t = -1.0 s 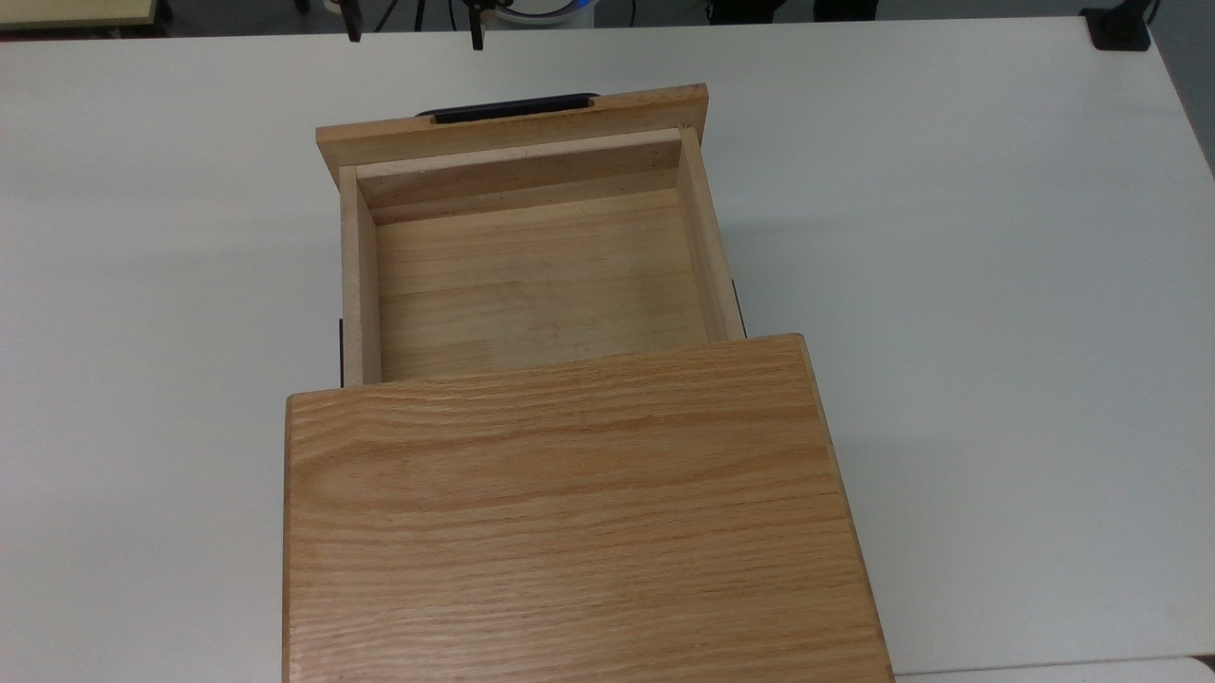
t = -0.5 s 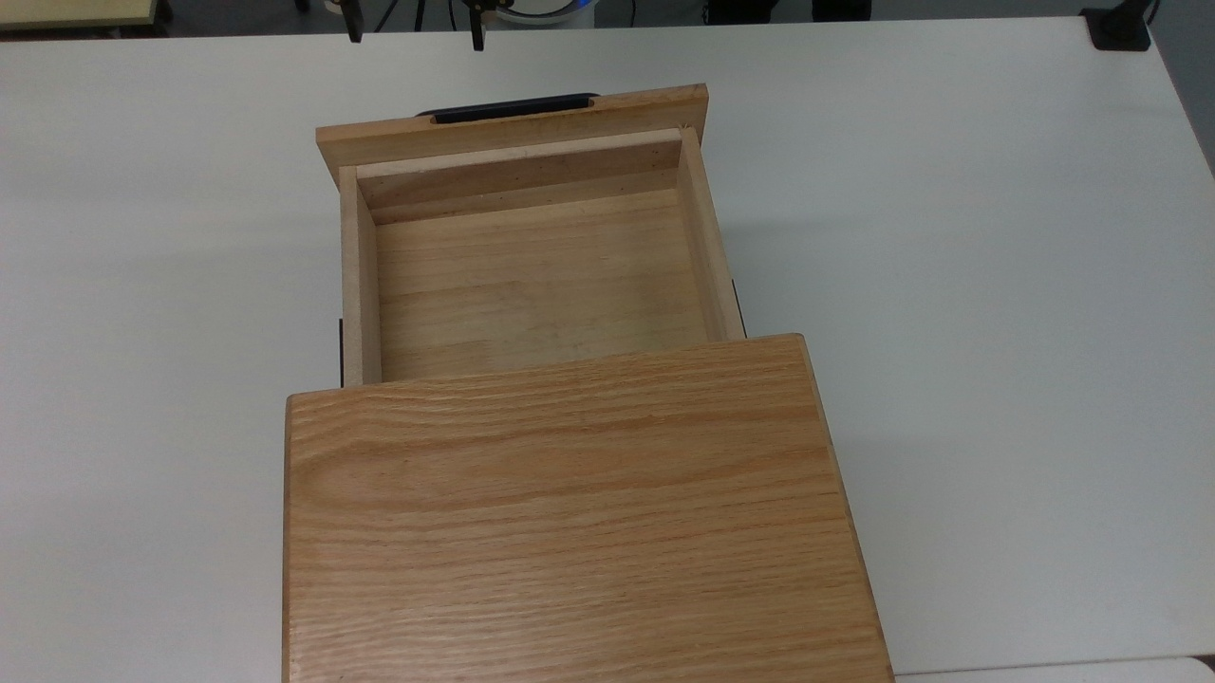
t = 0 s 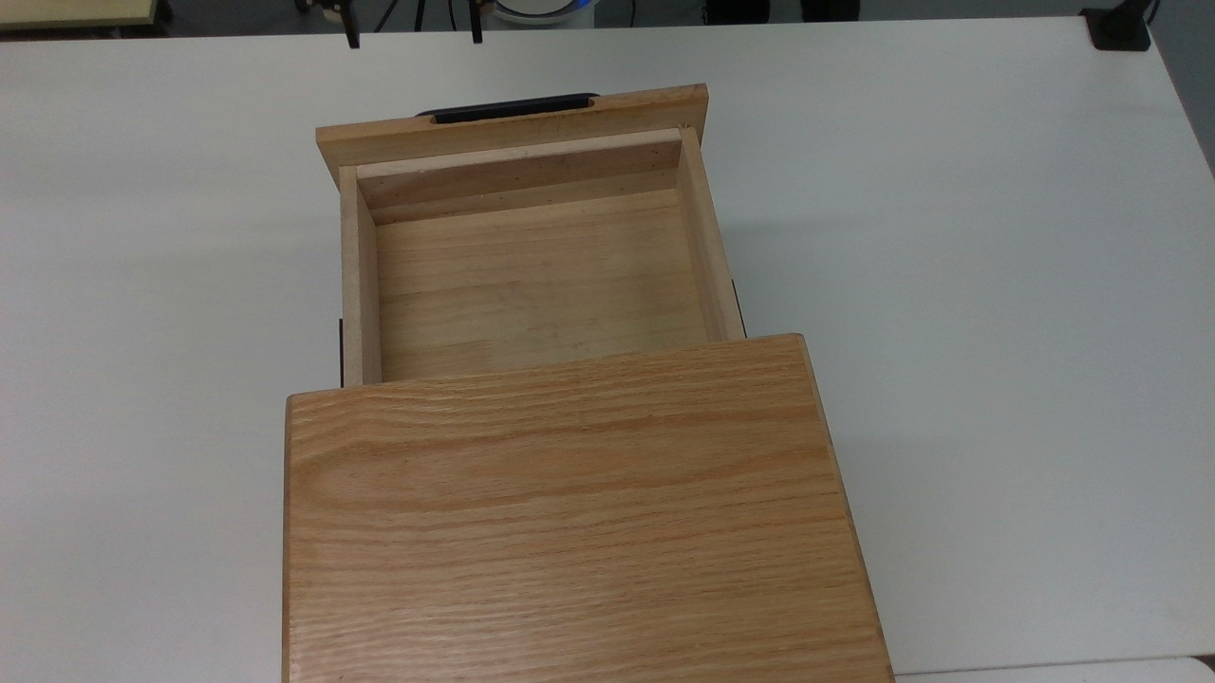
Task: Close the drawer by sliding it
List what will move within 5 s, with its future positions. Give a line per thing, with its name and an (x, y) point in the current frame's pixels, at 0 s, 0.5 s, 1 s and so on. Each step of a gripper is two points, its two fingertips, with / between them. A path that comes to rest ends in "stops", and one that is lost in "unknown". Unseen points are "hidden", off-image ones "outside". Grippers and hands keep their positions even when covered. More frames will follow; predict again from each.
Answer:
wooden drawer with black handle: (535, 271) (535, 271) (535, 271) (542, 333) (556, 443) (570, 556) (571, 576) stops
gripper: (363, 43)/(474, 39) (393, 64)/(477, 46) (484, 97)/(489, 97) (507, 164)/(508, 164) (508, 260)/(510, 260) (485, 348)/(486, 348) (485, 364)/(486, 364) (473, 229)/(474, 229) (485, 59)/(486, 59) (469, 65)/(480, 65) (397, 56)/(498, 50)

